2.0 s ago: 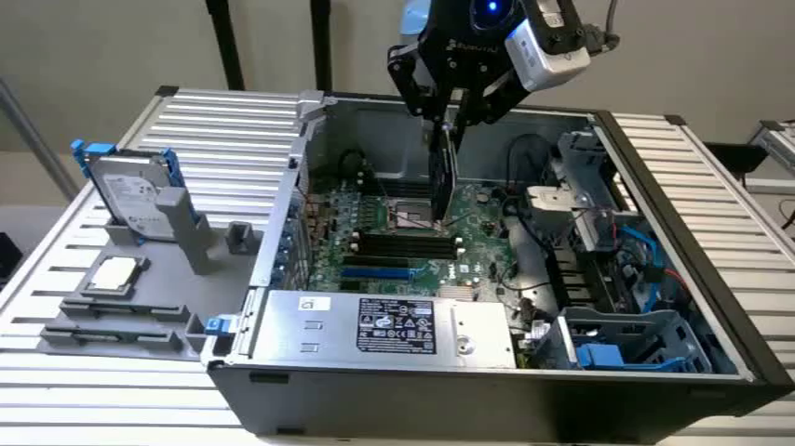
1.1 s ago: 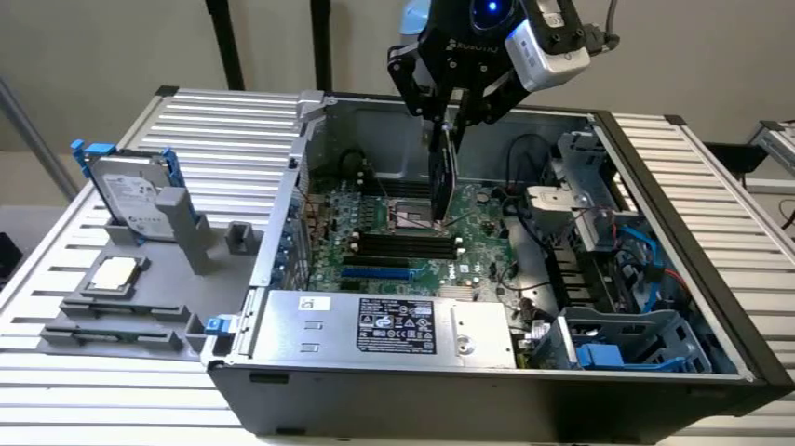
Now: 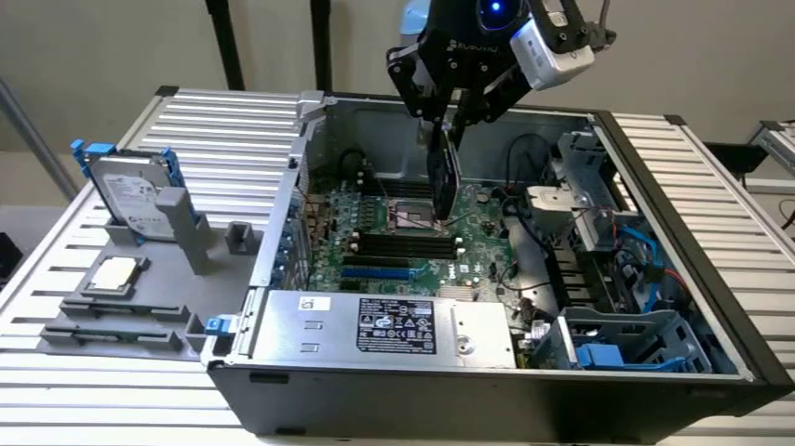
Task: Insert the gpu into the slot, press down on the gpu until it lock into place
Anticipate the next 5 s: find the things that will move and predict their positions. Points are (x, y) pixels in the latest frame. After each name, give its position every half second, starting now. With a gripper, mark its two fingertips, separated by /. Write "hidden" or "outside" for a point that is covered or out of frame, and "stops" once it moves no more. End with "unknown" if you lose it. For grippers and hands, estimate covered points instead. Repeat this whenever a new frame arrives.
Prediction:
gripper: (448, 145)/(432, 144) (446, 145)/(431, 145) (445, 145)/(430, 146) (444, 145)/(430, 147) (443, 146)/(429, 148) (442, 146)/(429, 150) (441, 147)/(429, 151) (440, 148)/(429, 154) (439, 150)/(429, 156) (438, 153)/(429, 159) (437, 155)/(429, 163)

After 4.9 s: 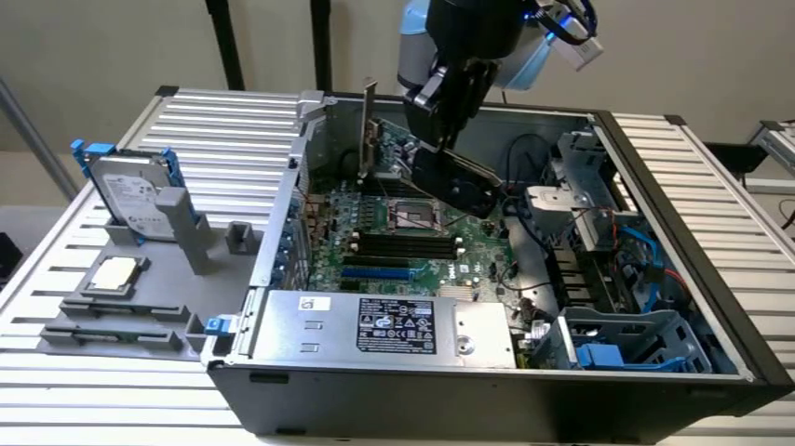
graphics card with black cooler: (430, 168) (429, 171) (429, 174) (428, 178) (428, 184) (423, 190) (416, 196) (409, 202) (401, 208) (392, 219) (387, 225)
gripper: (437, 155)/(429, 162) (436, 158)/(429, 165) (435, 160)/(429, 169) (434, 165)/(430, 173) (432, 170)/(430, 179) (431, 176)/(430, 186) (427, 183)/(426, 193) (417, 189)/(416, 199) (406, 195)/(405, 205) (396, 205)/(396, 215) (394, 209)/(393, 220)

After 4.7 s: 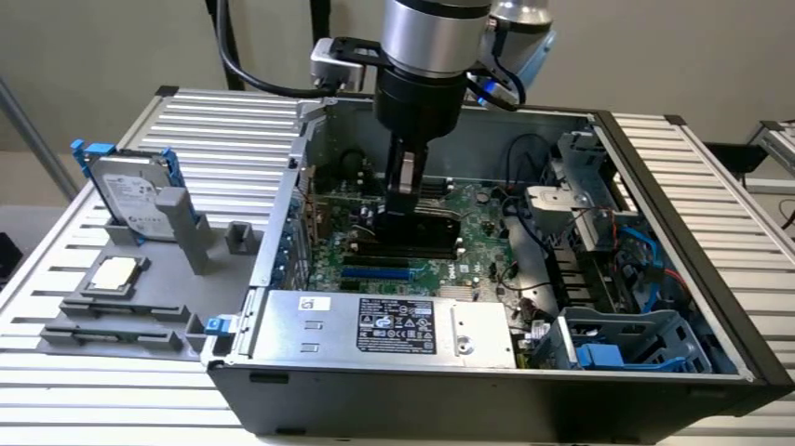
graphics card with black cooler: (389, 223) (386, 227) (383, 231) (381, 236) (379, 240) (378, 244) stops
gripper: (394, 208)/(393, 218) (393, 210)/(393, 221) (389, 217)/(388, 227) (387, 222)/(386, 232) (384, 227)/(383, 237) (384, 231)/(383, 242) stops

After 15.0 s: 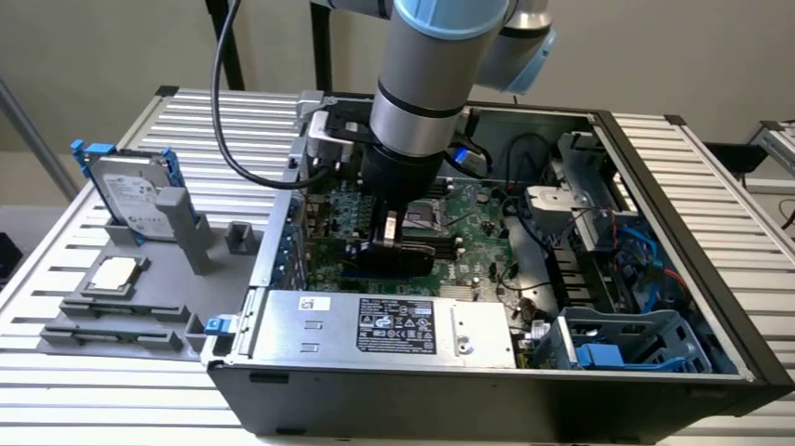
gripper: (375, 242)/(375, 253) (375, 243)/(375, 254) (375, 245)/(375, 255) (375, 245)/(374, 255) (375, 238)/(375, 253) (376, 226)/(375, 241) (375, 221)/(374, 231) (369, 226)/(369, 226) (353, 226)/(353, 226) (341, 225)/(341, 226) (334, 225)/(334, 225)

